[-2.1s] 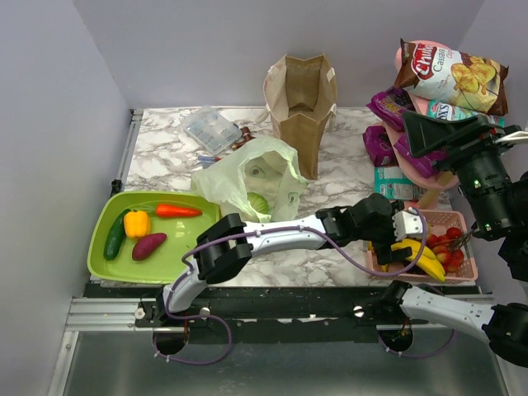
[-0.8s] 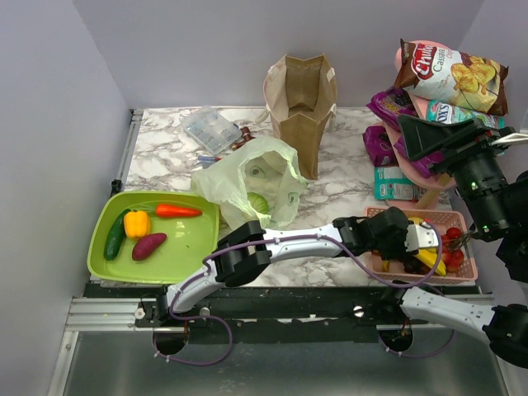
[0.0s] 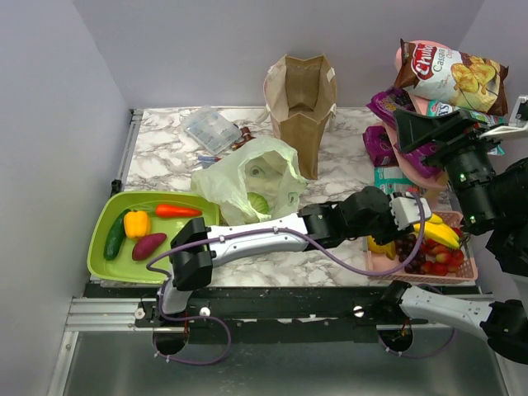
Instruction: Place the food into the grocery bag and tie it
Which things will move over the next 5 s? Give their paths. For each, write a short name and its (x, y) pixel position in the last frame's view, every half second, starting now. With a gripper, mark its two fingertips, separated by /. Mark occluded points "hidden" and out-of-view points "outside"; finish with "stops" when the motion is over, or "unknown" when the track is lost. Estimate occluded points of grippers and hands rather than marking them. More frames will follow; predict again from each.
yellow banana bunch: (428, 235) (368, 227) (324, 205) (294, 195) (277, 194) (263, 191) (264, 183) (262, 182) (260, 192) stops
robot's left gripper: (399, 215)/(404, 228) (344, 211)/(351, 223) (300, 202)/(310, 212) (268, 197)/(279, 203) (251, 198)/(263, 204) (237, 201)/(249, 203) (249, 185)/(262, 188) (240, 181)/(252, 184) (231, 171)/(263, 179) (222, 164)/(257, 172) (206, 192)/(236, 208)
robot's right gripper: (397, 108)/(429, 117) (398, 116)/(430, 125) (392, 119)/(425, 127) (383, 119)/(417, 127) (370, 123)/(404, 129) (366, 125)/(399, 132) (365, 129)/(398, 135) (355, 139)/(388, 145) (345, 148)/(378, 151) (317, 173)/(349, 168) (291, 193)/(319, 182)

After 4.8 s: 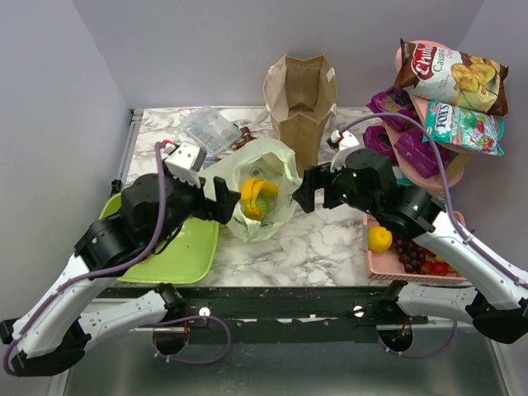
yellow banana bunch: (257, 195) (256, 195) (256, 195) (256, 195) (263, 199) (273, 206) (294, 239) (283, 233) (275, 240) (272, 249) (273, 252)
pale green plastic bag: (252, 187) (251, 187) (250, 187) (250, 186) (260, 188) (276, 189) (296, 224) (283, 218) (273, 233) (271, 240) (271, 242)
round green vegetable: (260, 206) (259, 206) (259, 206) (259, 206) (269, 208) (285, 210) hidden hidden (283, 238) (282, 244) (282, 247)
robot's left gripper: (207, 180)/(240, 194) (228, 230)/(249, 251) (245, 233)/(265, 255) (252, 231)/(264, 242) (259, 227)/(259, 227) (247, 174)/(247, 174) (263, 186)/(263, 186) (266, 175)/(267, 175) (267, 195)/(277, 206) (237, 209)/(248, 226) (235, 230)/(238, 235)
robot's right gripper: (294, 193)/(323, 183) (282, 193)/(309, 181) (277, 188)/(304, 174) (279, 188)/(300, 176) (287, 171)/(287, 170) (311, 129)/(312, 129) (308, 153)/(308, 153) (293, 173)/(294, 173) (277, 199)/(278, 199) (268, 211)/(268, 211) (265, 221)/(265, 221)

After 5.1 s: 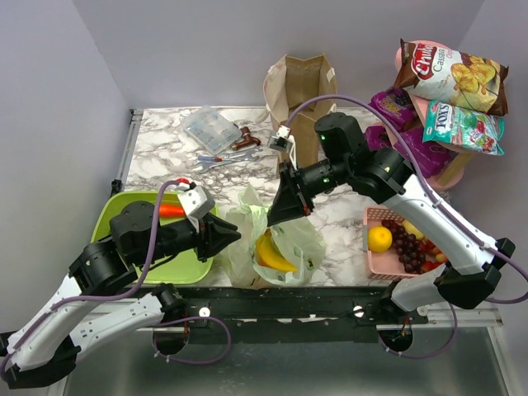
robot's left gripper: (239, 230)/(241, 234) (254, 228)/(257, 235) (264, 232)/(266, 241) (269, 220)/(274, 236) (265, 212)/(274, 234) (273, 211)/(280, 232) (283, 223)/(284, 223) stops
robot's right gripper: (266, 223)/(266, 222) (269, 234)/(269, 233) (271, 234)/(271, 234) (272, 239)/(272, 238) (273, 239)/(273, 239) (273, 242)/(273, 242) (273, 242)/(271, 240) (281, 226)/(284, 211) (289, 217)/(293, 209) (280, 232)/(281, 227) (279, 234)/(281, 229)

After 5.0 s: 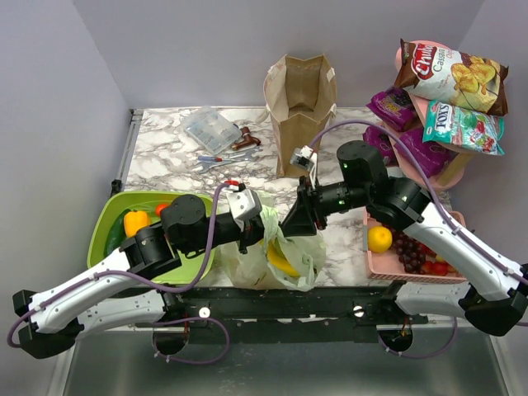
yellow banana bunch: (280, 257) (280, 257) (281, 257) (280, 257) (279, 258) (279, 260) (278, 260) (273, 258) (264, 256) (264, 254) (264, 250)
robot's left gripper: (281, 224)/(281, 224) (281, 220)/(281, 221) (282, 220)/(282, 221) (281, 220)/(282, 220) (281, 220)/(281, 220) (282, 222)/(282, 222) (283, 220)/(283, 220) (284, 219)/(284, 219) (284, 217)/(284, 218) (282, 210)/(282, 210) (278, 203)/(278, 203)
robot's right gripper: (279, 234)/(281, 228) (281, 226)/(286, 217) (280, 231)/(283, 226) (279, 241)/(279, 236) (278, 249)/(277, 242) (275, 247)/(274, 239) (273, 242)/(272, 235) (267, 243)/(266, 235) (255, 250)/(256, 242) (253, 242)/(255, 234) (249, 235)/(254, 225)

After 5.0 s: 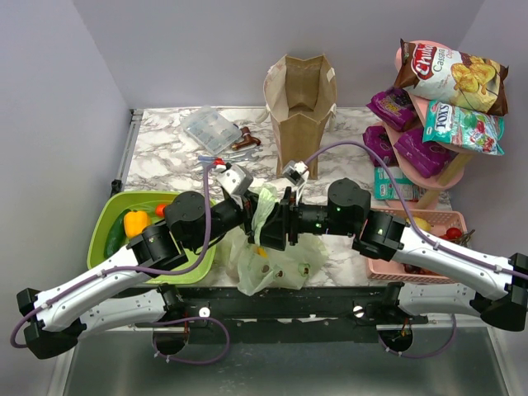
pale green plastic bag: (270, 247) (271, 246) (272, 246) (273, 245) (274, 242) (273, 239) (274, 241) (281, 247) (283, 251) (294, 246) (294, 243)
robot's left gripper: (279, 203)/(279, 203) (276, 200)/(276, 200) (271, 201)/(271, 201) (269, 207)/(269, 207) (266, 214)/(267, 214) (264, 217)/(264, 217) (251, 219)/(251, 219) (245, 218)/(245, 218) (236, 223)/(236, 223) (210, 217)/(217, 218) (252, 211)/(277, 230)
robot's right gripper: (249, 235)/(254, 226) (247, 230)/(252, 223) (249, 229)/(250, 229) (261, 218)/(261, 218) (273, 202)/(273, 202) (279, 197)/(280, 196) (293, 192)/(293, 193) (309, 196)/(310, 196) (319, 207)/(320, 207) (335, 192)/(335, 192) (317, 186)/(317, 186)

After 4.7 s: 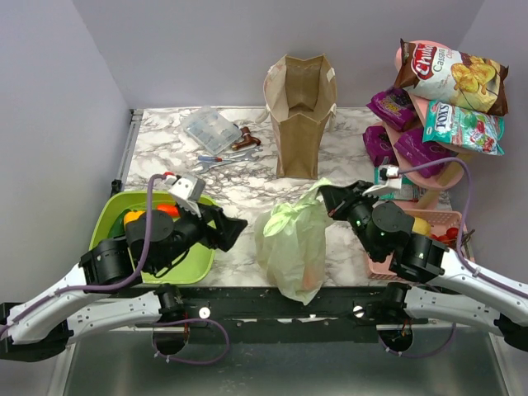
pale green plastic bag: (294, 243) (294, 244) (294, 245) (297, 240) (299, 235) (283, 217) (283, 229) (286, 248) (287, 252) stops
robot's left gripper: (224, 210)/(246, 221) (265, 227)/(285, 242) (274, 235)/(275, 235) (270, 233)/(270, 233) (260, 236)/(260, 236) (233, 188)/(233, 188) (239, 199)/(239, 200) (245, 235)/(245, 235) (244, 231)/(252, 235) (227, 221)/(253, 234) (216, 207)/(245, 216)
robot's right gripper: (323, 184)/(324, 184) (315, 187)/(315, 187) (313, 187)/(314, 187) (324, 177)/(325, 177) (313, 172)/(313, 172) (323, 154)/(323, 154) (318, 165)/(318, 165) (313, 197)/(313, 197) (306, 194)/(320, 191) (304, 184)/(328, 177) (308, 154)/(339, 150)

